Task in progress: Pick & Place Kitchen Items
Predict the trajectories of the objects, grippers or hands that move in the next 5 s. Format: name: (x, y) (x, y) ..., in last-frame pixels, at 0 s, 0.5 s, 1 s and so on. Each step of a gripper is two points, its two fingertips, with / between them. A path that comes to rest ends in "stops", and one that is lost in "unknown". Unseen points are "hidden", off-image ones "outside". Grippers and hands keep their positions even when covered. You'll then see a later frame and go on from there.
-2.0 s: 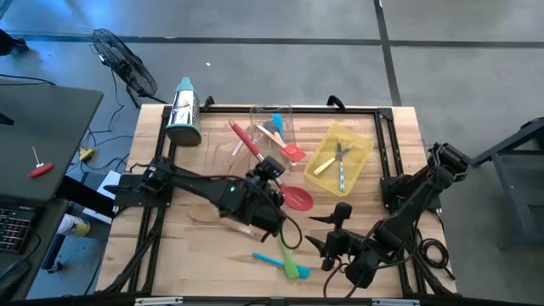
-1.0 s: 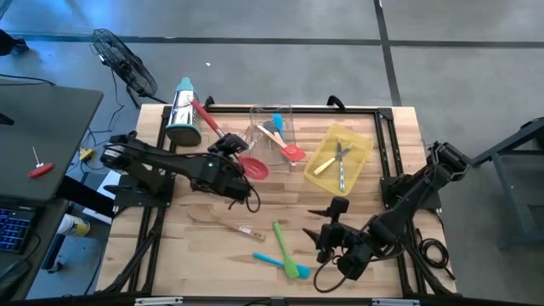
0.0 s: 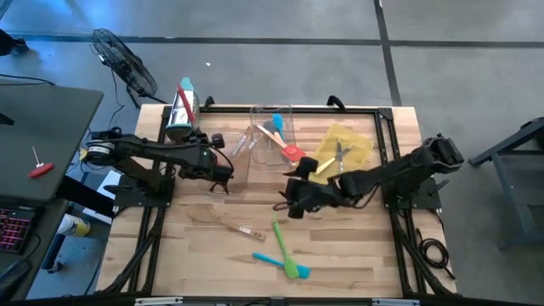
red serving spoon: (196, 128) (204, 133) (218, 136) (227, 142) (231, 148) (233, 153) (233, 158) (233, 159) stops
robot's left gripper: (198, 127)/(196, 127) (206, 132)/(204, 132) (222, 135)/(220, 135) (229, 140)/(227, 140) (234, 146)/(232, 146) (236, 155)/(234, 155) (235, 159)/(231, 159) (236, 160)/(232, 161) (237, 160)/(230, 163) (239, 151)/(228, 154) (240, 138)/(228, 141)

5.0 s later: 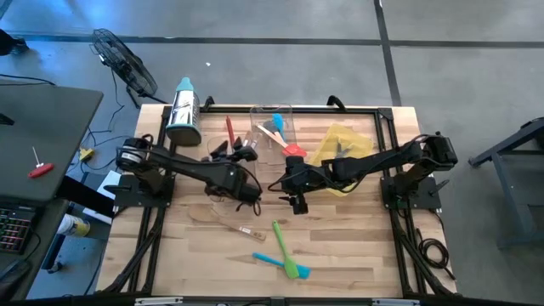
robot's left gripper: (240, 138)/(228, 141) (245, 161)/(243, 174) (241, 215)/(238, 232) (238, 242)/(234, 258) (246, 274)/(245, 293) (247, 282)/(246, 300) (247, 282)/(245, 299) (248, 271)/(248, 288) (252, 263)/(252, 280) stops
robot's right gripper: (279, 197)/(277, 182) (284, 209)/(279, 194) (312, 244)/(304, 233) (296, 251)/(298, 238) (295, 271)/(296, 255) (284, 262)/(287, 250) (279, 257)/(282, 245) (281, 243)/(286, 231) (279, 251)/(282, 239) (281, 253)/(284, 241) (282, 255)/(285, 243)

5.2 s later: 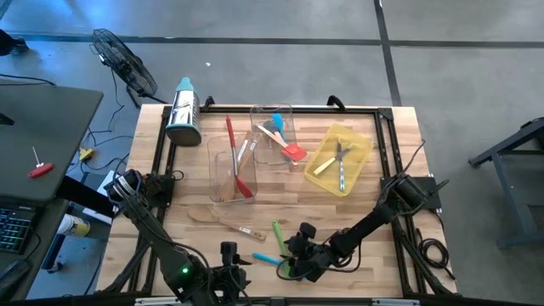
robot's left gripper: (252, 265)/(251, 282) (252, 265)/(251, 282) (251, 266)/(251, 283) (253, 264)/(253, 280) (262, 250)/(260, 265) (268, 263)/(266, 277) (268, 275)/(268, 290) (289, 276)/(290, 290) (282, 266)/(282, 279) (264, 257)/(265, 270) (269, 246)/(271, 259)
robot's right gripper: (282, 255)/(286, 243) (286, 252)/(289, 242) (288, 248)/(290, 243) (288, 249)/(290, 244) (287, 250)/(289, 245) (286, 251)/(288, 247) (284, 253)/(286, 248) (283, 255)/(285, 251) (283, 257)/(285, 253) (283, 258)/(285, 254) (282, 262)/(284, 257)

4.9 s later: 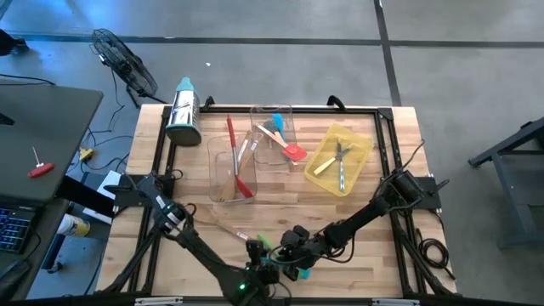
green silicone spatula: (281, 255) (281, 256) (281, 257) (281, 257) (282, 257) (288, 255) (304, 225) (302, 187) (286, 158) (270, 128) (272, 135)
robot's left gripper: (270, 250)/(272, 262) (267, 245)/(268, 257) (272, 241)/(274, 253) (274, 240)/(276, 253) (270, 243)/(272, 255) (267, 235)/(267, 247) (259, 233)/(260, 248) (241, 249)/(239, 267) stops
robot's right gripper: (283, 261)/(284, 257) (282, 263)/(284, 259) (281, 266)/(282, 261) (281, 264)/(281, 263) (281, 266)/(281, 266) (285, 264)/(285, 264) (301, 227)/(301, 227) (295, 163)/(296, 162) (277, 127)/(277, 127) (266, 130)/(267, 130) (277, 132)/(277, 132)

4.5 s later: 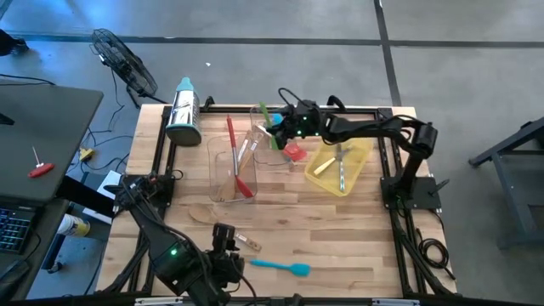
green silicone spatula: (270, 128) (272, 135) (273, 141) (274, 144) stops
robot's left gripper: (239, 250)/(236, 267) (239, 249)/(237, 267) (239, 249)/(237, 267) (236, 248)/(235, 265) (245, 257)/(244, 274) (251, 277)/(249, 294) (254, 274)/(253, 291) (254, 272)/(252, 288) (255, 271)/(253, 291) (258, 272)/(257, 298) (278, 255)/(279, 280)
robot's right gripper: (266, 130)/(267, 130) (277, 132)/(277, 132) (271, 143)/(273, 141) (276, 180)/(273, 178) (313, 250)/(310, 250) (331, 295)/(328, 294) (322, 295)/(320, 294) (322, 293)/(319, 292) (320, 292)/(318, 290) (323, 296)/(320, 294) outside/(326, 304)

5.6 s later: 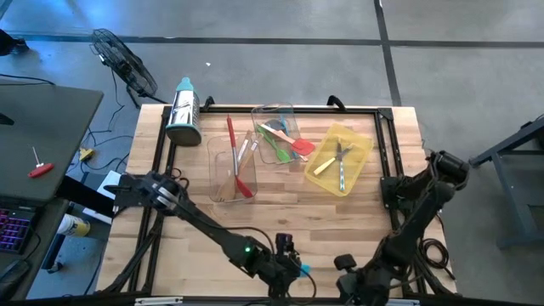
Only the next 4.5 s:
robot's left gripper: (299, 255)/(297, 278) (300, 260)/(297, 282) (300, 258)/(297, 279) (294, 258)/(292, 277) (291, 257)/(289, 276) (290, 264)/(289, 271) stops
robot's right gripper: (342, 303)/(340, 300) (341, 302)/(340, 299) (341, 302)/(340, 299) (341, 301)/(340, 298) (341, 301)/(340, 298) (341, 301)/(340, 298) (341, 301)/(340, 299) (336, 293)/(335, 290) (330, 281)/(330, 273) (318, 274)/(320, 259)

